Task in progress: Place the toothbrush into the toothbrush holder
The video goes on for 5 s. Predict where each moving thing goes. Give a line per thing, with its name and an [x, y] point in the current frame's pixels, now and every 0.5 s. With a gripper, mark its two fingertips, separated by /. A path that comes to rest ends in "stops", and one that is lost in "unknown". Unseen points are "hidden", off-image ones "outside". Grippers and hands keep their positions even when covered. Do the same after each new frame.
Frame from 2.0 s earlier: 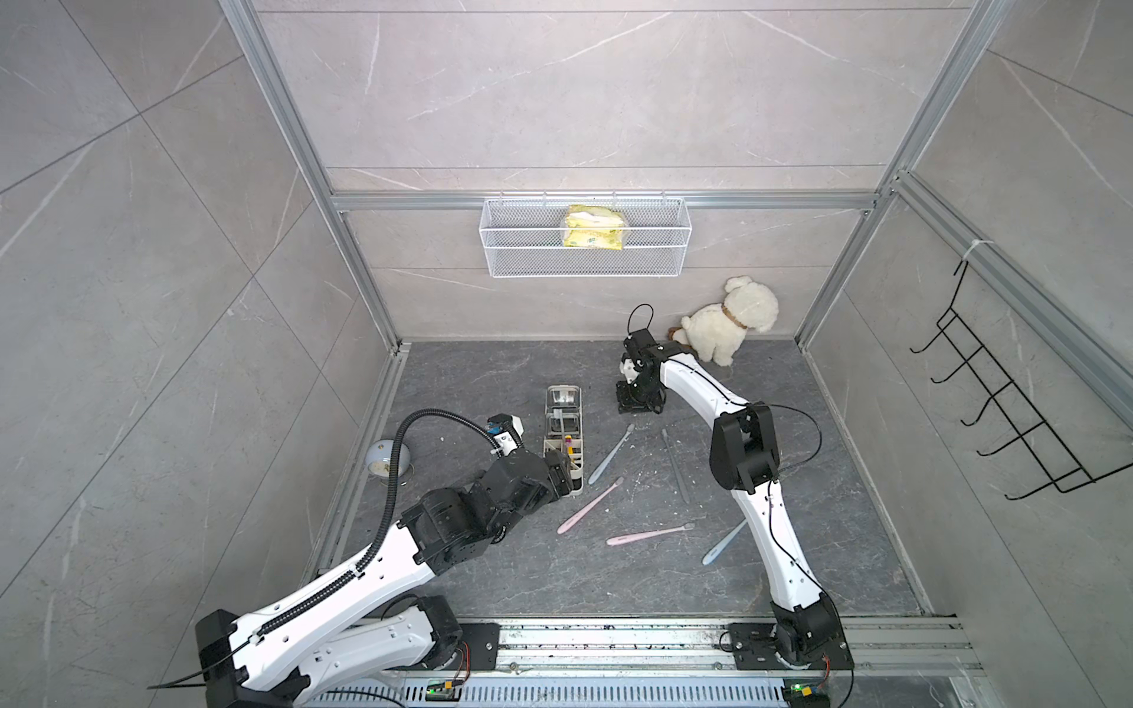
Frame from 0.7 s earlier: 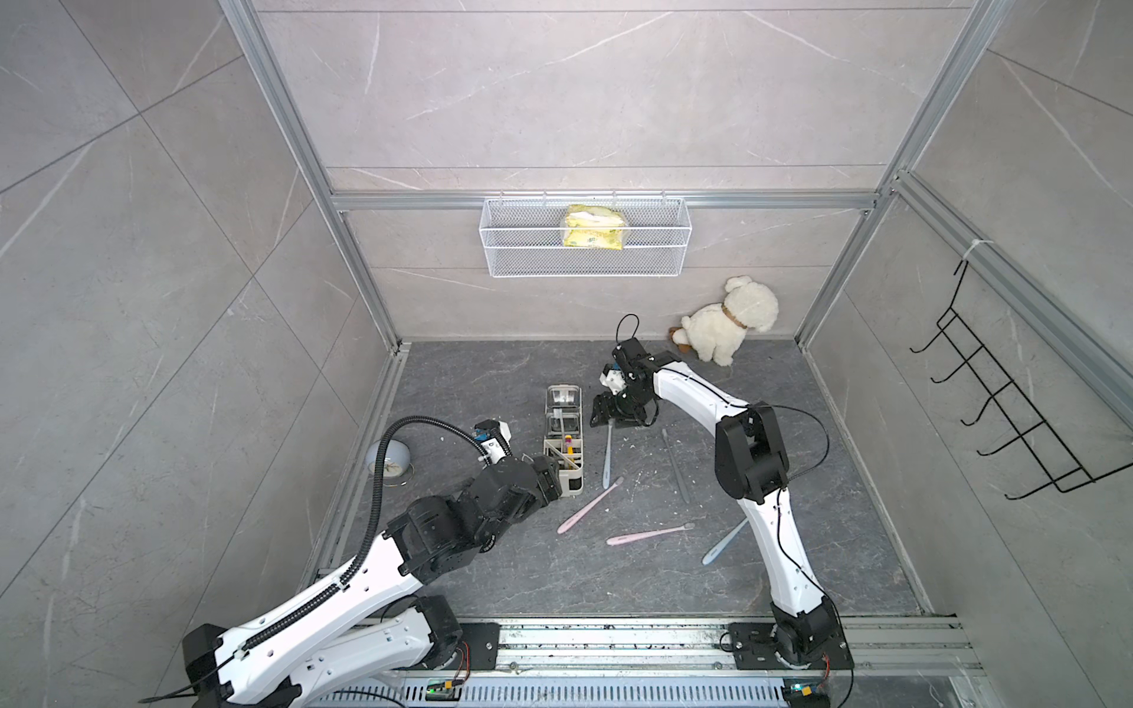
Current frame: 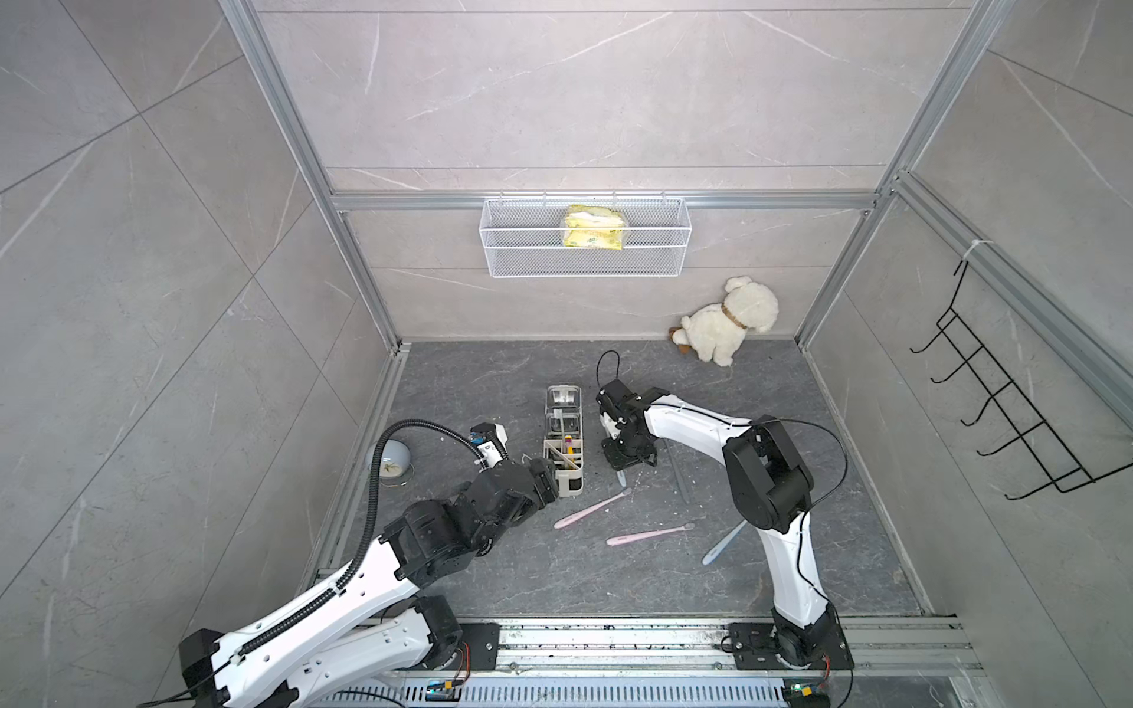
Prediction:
light blue toothbrush: [616, 455] [625, 446] [630, 448] [643, 470] [649, 478] [651, 478] [653, 480] [651, 480] [641, 475] [630, 470] [623, 467]
robot's left gripper: [515, 477]/[552, 464] [515, 478]/[552, 465] [520, 476]/[557, 463] [545, 474]/[581, 462] [576, 471]/[611, 460] [608, 458]/[643, 445] [616, 453]/[648, 439] [627, 446]/[652, 434] [643, 439]/[644, 438] [643, 426]/[644, 426] [564, 397]/[566, 397]
robot's right gripper: [615, 467]/[628, 463] [631, 463]/[646, 458] [640, 468]/[646, 466] [651, 494]/[656, 493] [656, 507]/[661, 506] [655, 502]/[660, 501] [657, 500]/[662, 499] [656, 502]/[661, 502] [655, 505]/[660, 505] [654, 496]/[675, 493] [651, 494]/[673, 493]

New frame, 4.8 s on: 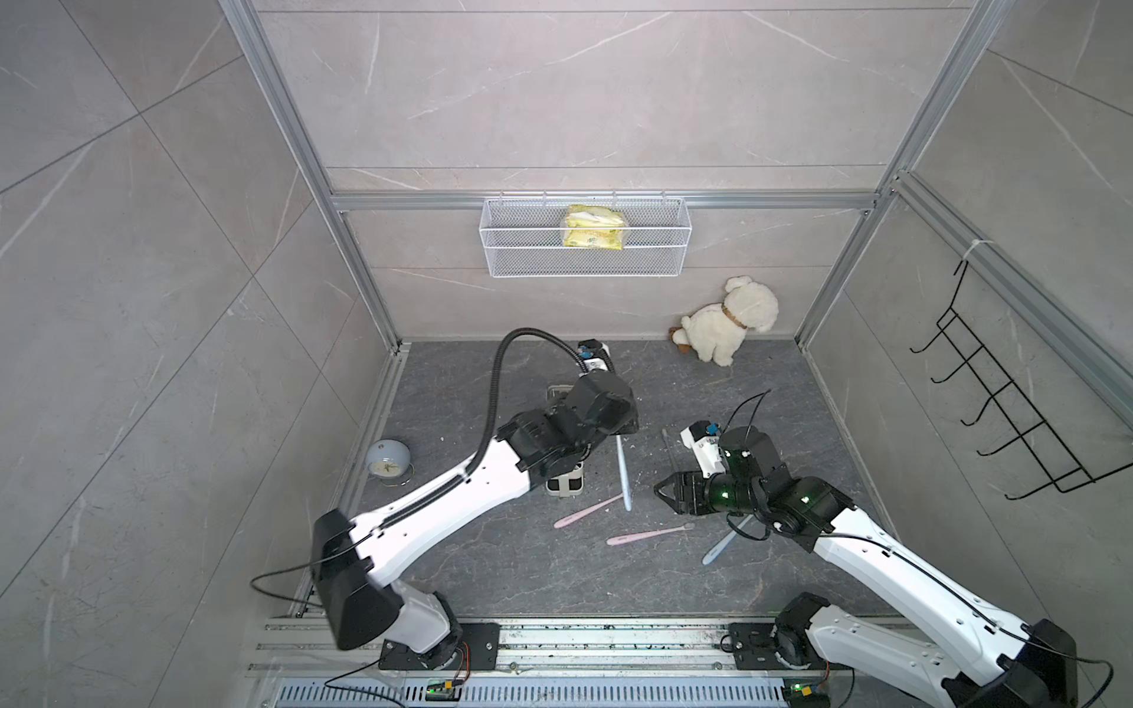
light blue toothbrush: [623, 467] hidden hidden hidden hidden hidden hidden [549, 442] hidden [549, 442] [549, 442]
grey toothbrush: [674, 466] [674, 466] [674, 466] [674, 466] [674, 466] [674, 466] [674, 466] [674, 466] [670, 470] [666, 457] [639, 491]
robot's left gripper: [620, 397]/[622, 396] [552, 398]/[554, 398] [547, 376]/[549, 375] [536, 385]/[538, 384] [541, 400]/[543, 400] [530, 409]/[542, 405] [507, 410]/[542, 397] [480, 436]/[517, 420] [512, 447]/[546, 435] [594, 424]/[631, 416] [632, 422]/[668, 413]

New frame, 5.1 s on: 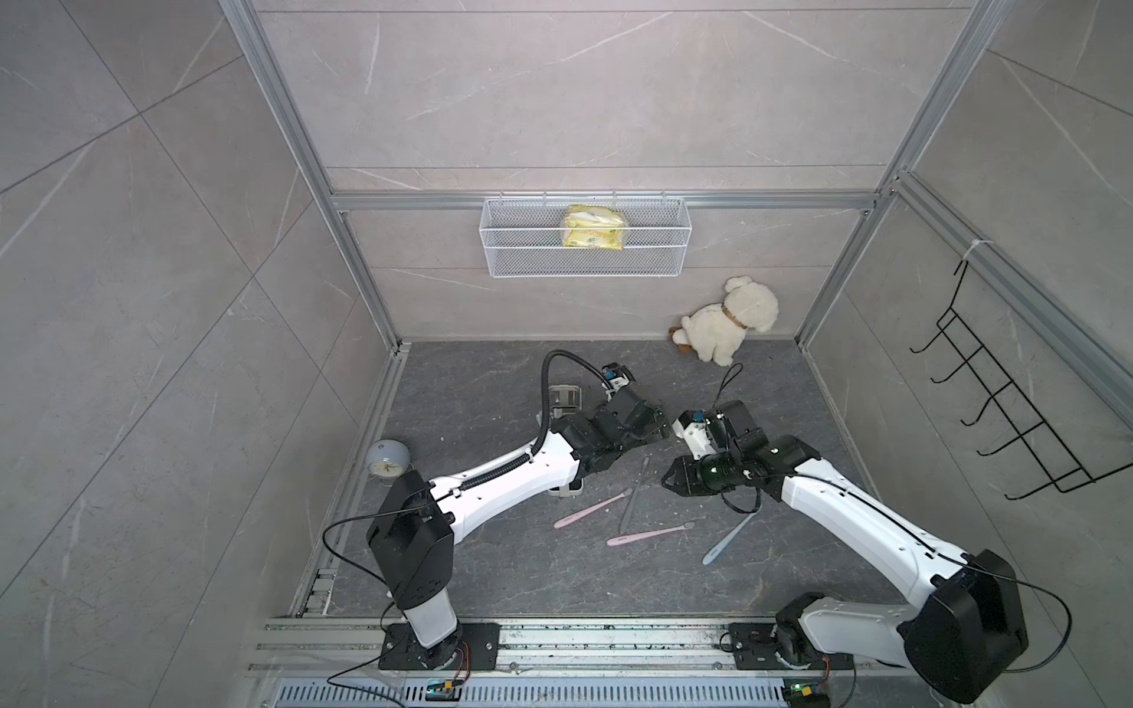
grey toothbrush: [632, 501] [632, 501] [637, 496] [644, 490] [646, 487] [644, 483] [639, 481] [605, 460] hidden hidden hidden
robot's left gripper: [628, 423]/[664, 414] [594, 445]/[629, 435] [579, 446]/[614, 433] [579, 449]/[615, 436] [600, 446]/[635, 434] [610, 442]/[639, 428] [629, 430]/[630, 429] [587, 401]/[589, 400] [553, 385]/[555, 385] [553, 387]/[555, 387] [553, 406]/[554, 405]
robot's right gripper: [662, 484]/[674, 483] [629, 522]/[660, 519] [640, 508]/[650, 506] [644, 505]/[651, 504] [643, 491]/[649, 490] [643, 491]/[648, 490] [640, 492]/[647, 491] [627, 488]/[660, 482] [629, 491]/[663, 485] stops

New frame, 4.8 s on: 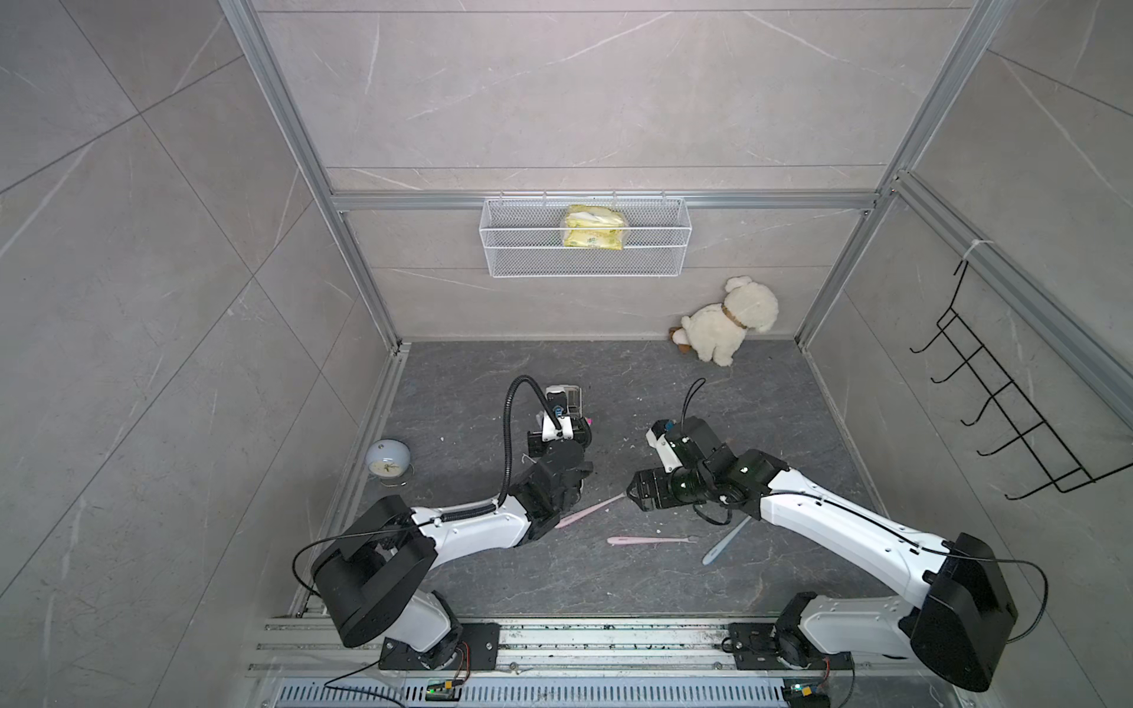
light blue toothbrush: [731, 535] [731, 535] [731, 535] [731, 535] [721, 526] [686, 498] [679, 489] [678, 473] [666, 476] [653, 471] [662, 474]
robot's left gripper: [552, 402]/[554, 402] [548, 412]/[553, 412] [537, 416]/[567, 412] [529, 415]/[565, 409] [522, 421]/[559, 415] [519, 423]/[556, 417] [517, 429]/[553, 423] [528, 411]/[567, 403] [554, 421]/[592, 416] stops
robot's right gripper: [628, 493]/[663, 487] [630, 499]/[664, 493] [637, 499]/[674, 494] [691, 517]/[734, 533] [686, 518]/[722, 540] [674, 504]/[684, 507] [672, 499]/[677, 500] [674, 485]/[679, 486] [664, 488]/[668, 488] [651, 485]/[672, 487] [661, 480]/[670, 480]

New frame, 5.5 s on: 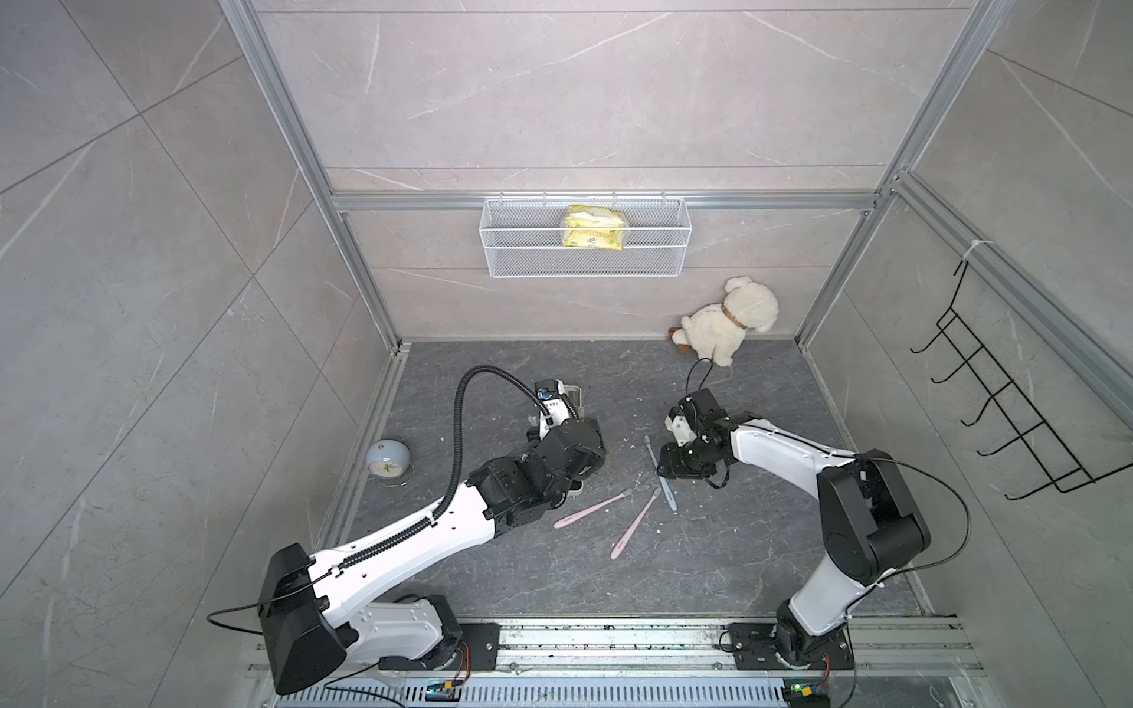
robot's left gripper: [558, 425]/[595, 419] [560, 426]/[596, 421] [557, 431]/[592, 425] [582, 430]/[619, 427] [619, 427]/[659, 421] [633, 427]/[654, 419] [643, 423]/[645, 422] [588, 393]/[591, 393] [547, 381]/[550, 380] [552, 371]/[554, 371] [559, 375]/[562, 375]
robot's right gripper: [658, 473]/[677, 473] [665, 504]/[684, 501] [676, 495]/[680, 495] [673, 492]/[677, 491] [668, 495]/[671, 494] [666, 500]/[669, 500] [659, 504]/[675, 502] [648, 515]/[674, 513] [644, 520]/[670, 518] stops

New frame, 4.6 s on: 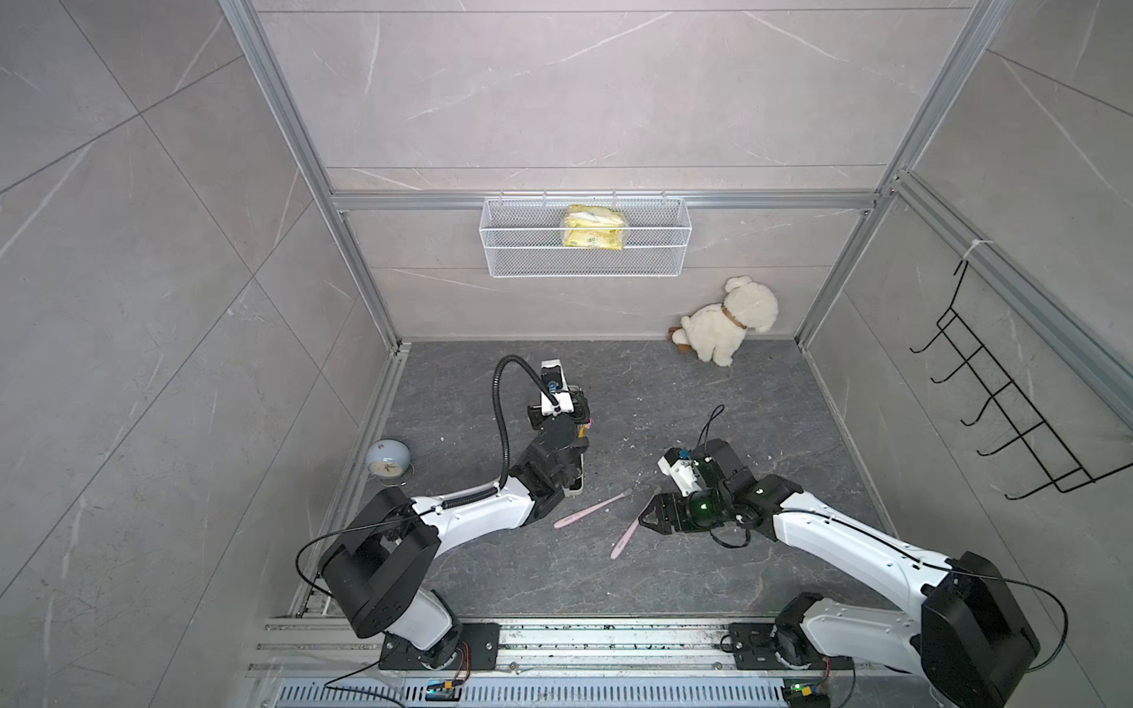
robot's left gripper: [554, 372]/[557, 371] [560, 376]/[562, 375] [560, 383]/[580, 382] [567, 377]/[589, 376] [552, 385]/[577, 379] [562, 422]/[577, 418] [550, 426]/[572, 420] [547, 421]/[565, 415] [554, 431]/[571, 426] [559, 431]/[574, 427] [568, 423]/[572, 422]
robot's right gripper: [640, 521]/[665, 520] [638, 522]/[664, 520] [638, 522]/[664, 521] [623, 536]/[649, 531] [599, 522]/[624, 517] [602, 526]/[627, 520] [604, 529]/[629, 524] stops

